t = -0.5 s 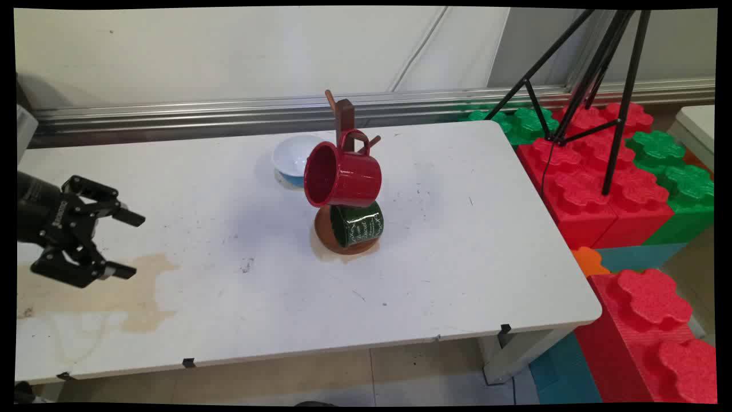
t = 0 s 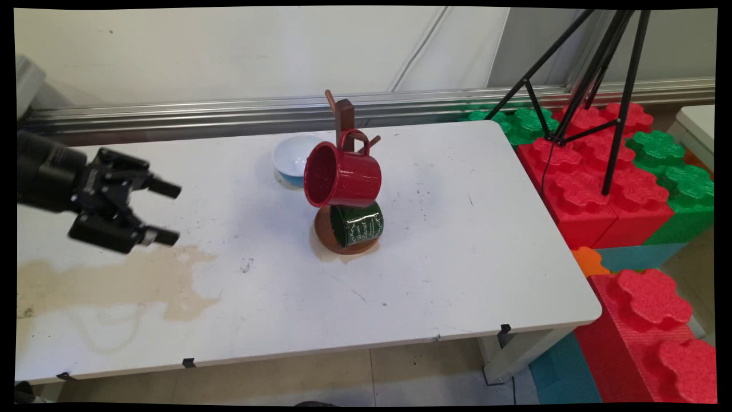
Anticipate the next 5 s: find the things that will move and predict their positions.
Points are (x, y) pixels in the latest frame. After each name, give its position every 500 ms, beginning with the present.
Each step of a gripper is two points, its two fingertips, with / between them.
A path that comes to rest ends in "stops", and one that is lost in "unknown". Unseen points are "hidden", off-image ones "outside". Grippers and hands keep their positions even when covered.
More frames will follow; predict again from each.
black robot gripper: (180, 192)/(177, 239) (218, 185)/(222, 226) (256, 177)/(267, 213) (291, 171)/(309, 203) (318, 173)/(337, 203) (342, 175)/(362, 202) (354, 180)/(366, 195) (356, 182)/(360, 187) (354, 178)/(358, 184) (361, 185)/(364, 191) (361, 192)/(363, 199)

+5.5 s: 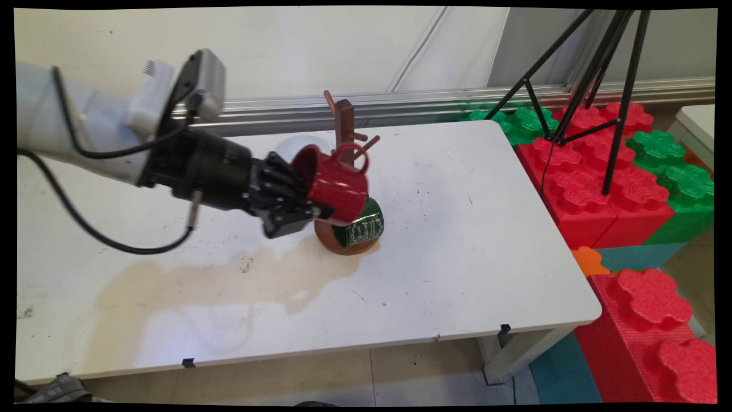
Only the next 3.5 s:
red mug: (331, 184) (277, 194) (230, 189) (208, 180) (194, 192) (180, 221) (171, 246) (169, 262)
black robot gripper: (333, 206)/(333, 213) (276, 216)/(273, 224) (227, 210)/(224, 218) (206, 199)/(202, 207) (192, 209)/(188, 217) (177, 237)/(173, 245) (168, 262)/(163, 270) (166, 278)/(161, 286)

